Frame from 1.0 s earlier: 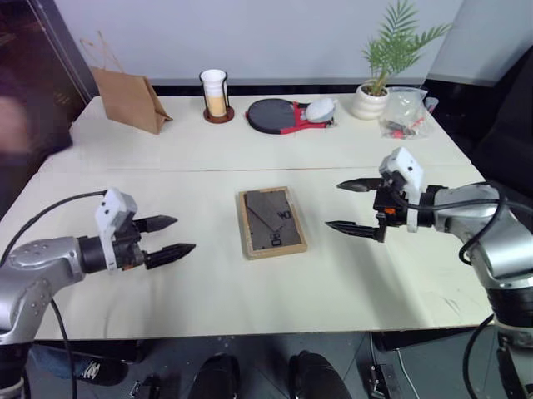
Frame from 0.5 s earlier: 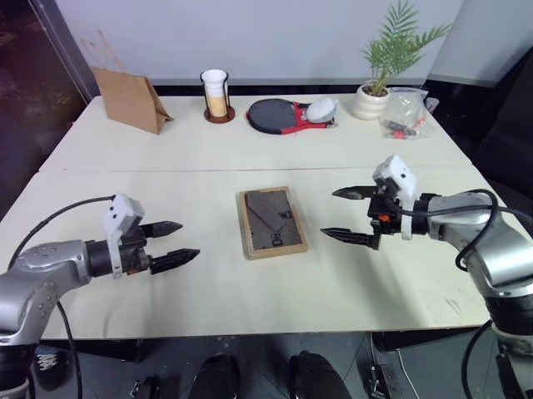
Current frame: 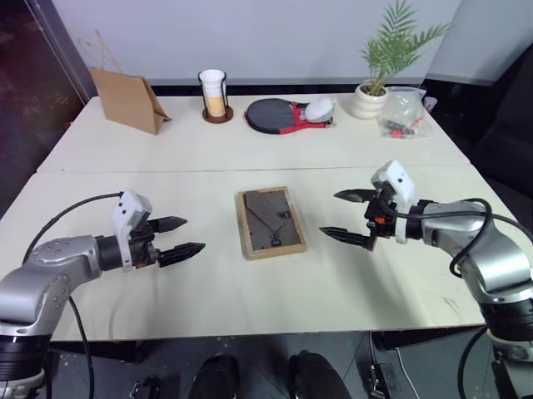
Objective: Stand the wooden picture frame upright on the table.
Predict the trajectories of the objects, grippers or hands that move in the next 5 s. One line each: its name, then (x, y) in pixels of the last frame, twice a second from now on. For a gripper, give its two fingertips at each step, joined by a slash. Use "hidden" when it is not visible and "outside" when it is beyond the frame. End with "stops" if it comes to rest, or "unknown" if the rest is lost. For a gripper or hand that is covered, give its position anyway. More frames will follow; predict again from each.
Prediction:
wooden picture frame: (272, 222) (272, 222) (272, 222) (260, 235) (258, 239) (258, 239) (244, 237) (241, 235) (255, 218) (259, 215) (245, 216)
left gripper: (187, 220)/(206, 244) (212, 220)/(214, 222) (240, 230)/(242, 231) (231, 241)/(231, 243) (228, 245)/(229, 247) (230, 249)/(233, 248) (234, 252)/(241, 247) (234, 259)/(241, 254) (245, 248)/(253, 243) (250, 246)/(257, 241) (237, 246)/(244, 241)
right gripper: (333, 195)/(319, 229) (317, 211)/(316, 214) (301, 219)/(300, 221) (290, 235)/(289, 238) (290, 239)/(289, 242) (293, 239)/(292, 241) (276, 243)/(275, 245) (281, 238)/(280, 241) (280, 185)/(270, 209) (260, 175)/(247, 203) (246, 171)/(232, 207)

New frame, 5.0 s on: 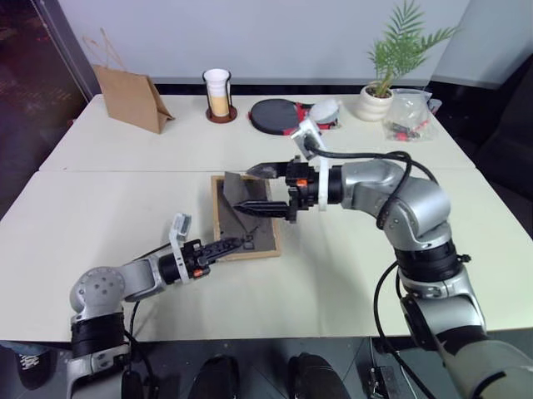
wooden picture frame: (245, 216) (252, 218) (248, 216) (257, 209) (254, 204) (257, 203) (260, 198) (265, 193) (272, 170) (263, 202) (266, 199)
left gripper: (237, 246)/(244, 241) (242, 250)/(250, 244) (242, 247)/(248, 242) (249, 240)/(257, 234) (247, 238)/(253, 232) (248, 234)/(256, 228) (226, 227)/(238, 230) (199, 220)/(216, 235) (179, 200)/(200, 225) (183, 204)/(204, 229) (195, 212)/(213, 237)
right gripper: (246, 171)/(232, 207) (250, 182)/(236, 211) (251, 177)/(230, 215) (262, 173)/(240, 209) (300, 170)/(287, 207) (286, 156)/(290, 194) (279, 167)/(283, 197) (280, 178)/(279, 201) (287, 187)/(275, 204) (281, 214)/(271, 233) (316, 201)/(311, 227)

